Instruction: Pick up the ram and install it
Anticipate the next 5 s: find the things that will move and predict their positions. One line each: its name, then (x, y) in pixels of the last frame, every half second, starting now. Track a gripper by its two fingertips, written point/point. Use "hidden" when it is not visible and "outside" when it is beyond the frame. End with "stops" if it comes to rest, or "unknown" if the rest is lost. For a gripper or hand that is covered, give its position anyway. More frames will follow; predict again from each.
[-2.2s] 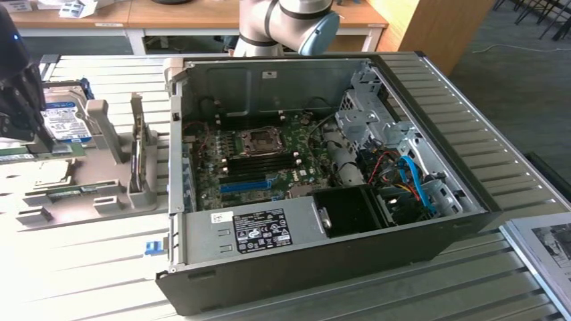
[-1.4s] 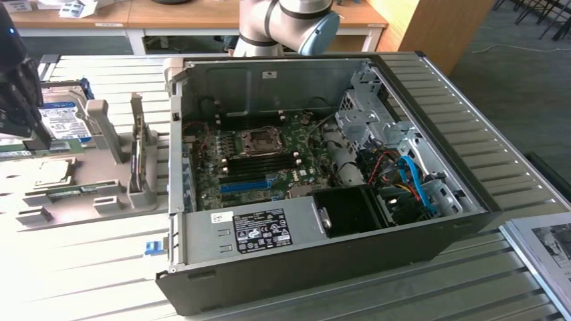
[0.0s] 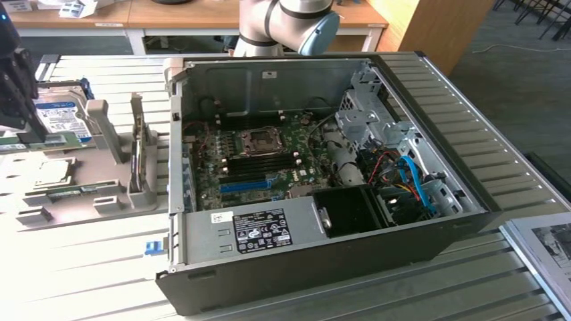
green RAM stick: (27, 143) (25, 140) (23, 138) (20, 136) (18, 133) (17, 132) (16, 130) stops
black robot gripper: (33, 143)/(35, 139) (31, 140)/(33, 136) (29, 137)/(31, 133) (27, 135)/(29, 131) (25, 132)/(27, 129) (24, 131)/(26, 127) (25, 130)/(26, 126) (25, 128)/(27, 125) (26, 127)/(27, 124) (27, 127)/(29, 123) (31, 126)/(32, 122)

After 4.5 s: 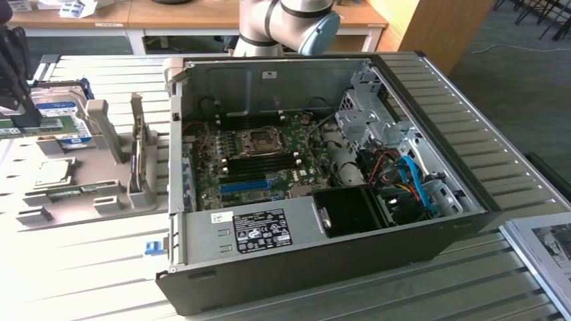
green RAM stick: (14, 128) (17, 127) (22, 126) (29, 126) (35, 125) (42, 125) (47, 124) (52, 124) (57, 123) (63, 123) (68, 122)
black robot gripper: (27, 127)/(29, 123) (31, 126)/(32, 122) (36, 125)/(38, 122) (43, 125)/(45, 121) (50, 124)/(51, 121) (56, 123)/(58, 120) (63, 123)/(65, 119) (71, 122)/(73, 119) (77, 122)/(79, 118) (83, 121)/(85, 118) (89, 121)/(91, 117)

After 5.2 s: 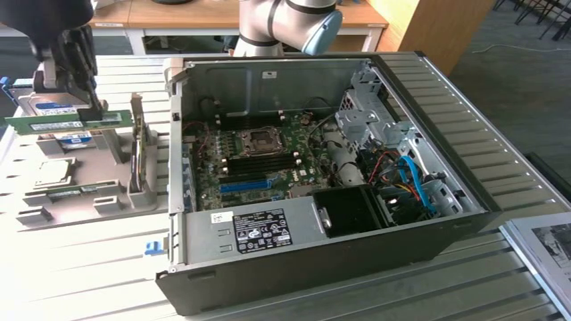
green RAM stick: (70, 122) (75, 122) (80, 121) (85, 121) (91, 120) (97, 120) (104, 119) (113, 119) (122, 118) (130, 117) (136, 117)
black robot gripper: (91, 120)/(93, 117) (96, 120)/(98, 116) (101, 120)/(103, 116) (106, 119)/(108, 116) (112, 119)/(113, 115) (117, 118)/(119, 114) (124, 117)/(126, 114) (133, 117)/(134, 113) (142, 116)/(143, 113) (149, 115)/(150, 112) (156, 115)/(156, 111)

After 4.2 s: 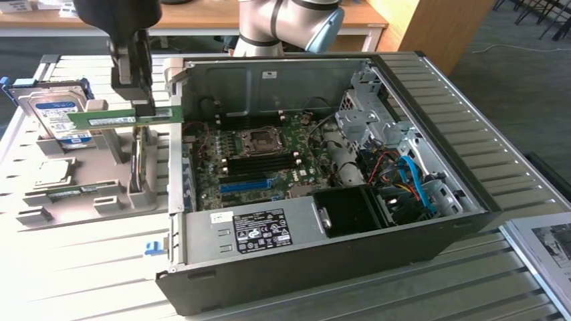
green RAM stick: (126, 118) (132, 117) (138, 116) (145, 116) (152, 115) (160, 114) (169, 114) (178, 113) (185, 113) (192, 112) (199, 112)
black robot gripper: (145, 116)/(146, 112) (152, 115)/(153, 112) (158, 115)/(159, 111) (164, 114)/(165, 110) (171, 113)/(172, 110) (180, 113)/(180, 109) (188, 112)/(188, 108) (196, 111)/(196, 108) (204, 111)/(204, 107) (211, 110)/(211, 107) (219, 110)/(219, 106)

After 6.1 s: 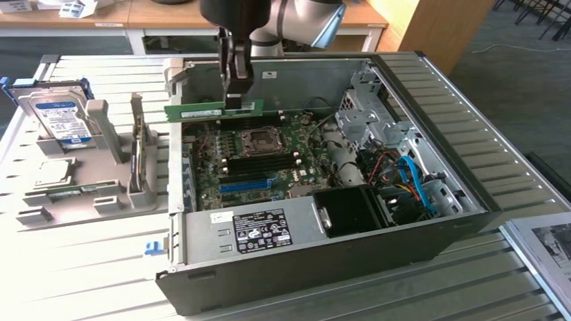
green RAM stick: (214, 111) (220, 111) (226, 110) (232, 110) (239, 110) (244, 110) (249, 109) (253, 109) (258, 109) stops
black robot gripper: (233, 109)/(233, 105) (239, 109)/(239, 105) (246, 108)/(246, 105) (252, 108)/(252, 104) (259, 107)/(259, 104) (264, 107)/(264, 103) (269, 107)/(269, 103) (273, 106)/(273, 103) (277, 106)/(277, 103) stops

